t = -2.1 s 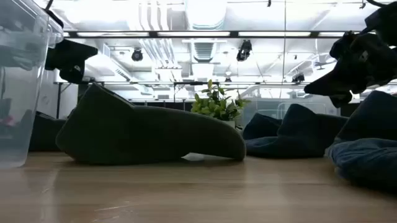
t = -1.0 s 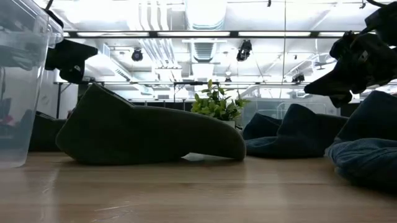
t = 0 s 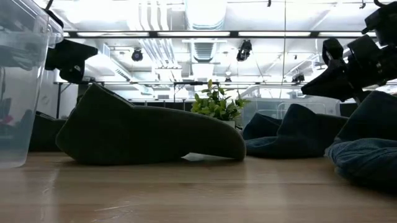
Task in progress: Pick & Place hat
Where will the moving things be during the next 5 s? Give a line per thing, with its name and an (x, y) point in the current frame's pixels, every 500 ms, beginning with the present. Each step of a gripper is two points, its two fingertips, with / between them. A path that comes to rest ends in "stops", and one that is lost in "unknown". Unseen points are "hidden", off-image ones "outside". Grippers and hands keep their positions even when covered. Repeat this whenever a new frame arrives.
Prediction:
robot's right gripper: (303, 92)/(302, 91) (298, 72)/(298, 73) (296, 61)/(296, 63) (299, 40)/(299, 42) (309, 36)/(310, 44) (302, 75)/(307, 87) (310, 107)/(314, 112) (321, 101)/(323, 102) (319, 109)/(320, 109) (329, 126)/(329, 126) (332, 140)/(332, 139)

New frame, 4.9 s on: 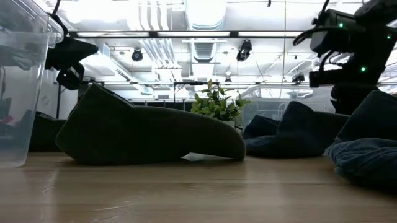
blue denim cap: (298, 132) (293, 133) (292, 132) (291, 132) (291, 111) (292, 84) (293, 58) (290, 32) (282, 25) (272, 47) (276, 72)
dark green cap: (143, 130) (138, 130) (130, 130) (122, 130) stops
robot's left gripper: (96, 50)/(96, 50) (96, 50)/(96, 50) (96, 50)/(96, 50) (96, 50)/(96, 50) (97, 51)/(97, 51) (97, 50)/(97, 50) (97, 50)/(97, 50) (100, 38)/(100, 38) stops
robot's right gripper: (334, 138)/(334, 136) (335, 137)/(336, 139) (326, 107)/(326, 112) (330, 117)/(330, 123) (336, 132)/(337, 139) (334, 112)/(334, 112) (334, 49)/(334, 49) (329, 6)/(329, 7) (307, 12)/(306, 12) (301, 29)/(301, 29) (296, 52)/(296, 51)

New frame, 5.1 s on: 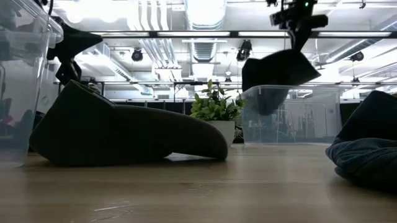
blue denim cap: (277, 77) (275, 99) (275, 114) (279, 128) stops
robot's right gripper: (295, 57)/(295, 57) (289, 78)/(288, 78) (287, 92)/(286, 92) (293, 86)/(291, 86) (277, 42)/(279, 49) outside/(278, 17) (352, 11)/(337, 34) outside/(396, 77) outside outside outside

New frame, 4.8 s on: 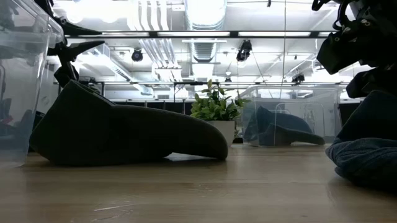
blue denim cap: (378, 145) (378, 145) (377, 147) (367, 128) (341, 86) (293, 39) (272, 37) (274, 58) (282, 84) (286, 102) (285, 107)
robot's right gripper: outside outside outside outside (370, 43)/(369, 44) (311, 11)/(311, 11) (281, 7)/(281, 7) (287, 35)/(287, 35) (290, 62)/(290, 62) (292, 77)/(292, 77) (291, 85)/(289, 84)

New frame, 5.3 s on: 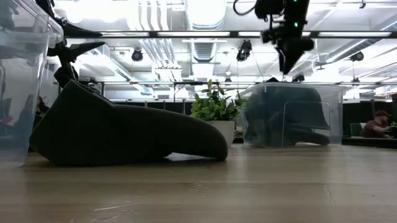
robot's left gripper: (105, 44)/(104, 37) (105, 43)/(104, 37) (105, 45)/(104, 39) (105, 45)/(104, 39) (105, 46)/(104, 39) (111, 40)/(112, 35) (130, 18)/(131, 16) (141, 11)/(145, 9) (145, 68)/(145, 71) (158, 96)/(158, 102) (159, 116)/(159, 122)
robot's right gripper: (284, 75)/(281, 72) (259, 41)/(263, 42) (226, 9)/(232, 18) (194, 13)/(200, 25) (164, 26)/(172, 40) (158, 10)/(166, 28) outside outside outside outside outside

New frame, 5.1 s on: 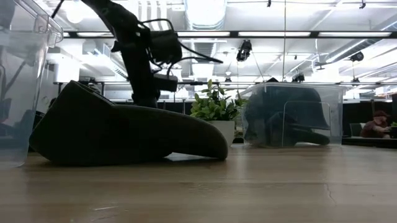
dark navy cap: hidden hidden hidden hidden (142, 104) (142, 86) (142, 67) (142, 61) (143, 58) stops
robot's left gripper: (159, 119)/(158, 125) (162, 130)/(162, 137) (166, 129)/(166, 131) (163, 118)/(163, 118) (158, 77)/(158, 77) (155, 47)/(155, 47) (154, 35)/(154, 35) (154, 32)/(154, 32) (156, 29)/(156, 29) (159, 25)/(159, 25) (155, 0)/outside
robot's right gripper: outside outside outside outside outside outside (184, 14)/(192, 29) (177, 39)/(185, 53) (178, 45)/(183, 55) (177, 46)/(177, 47) (185, 35)/(185, 35)

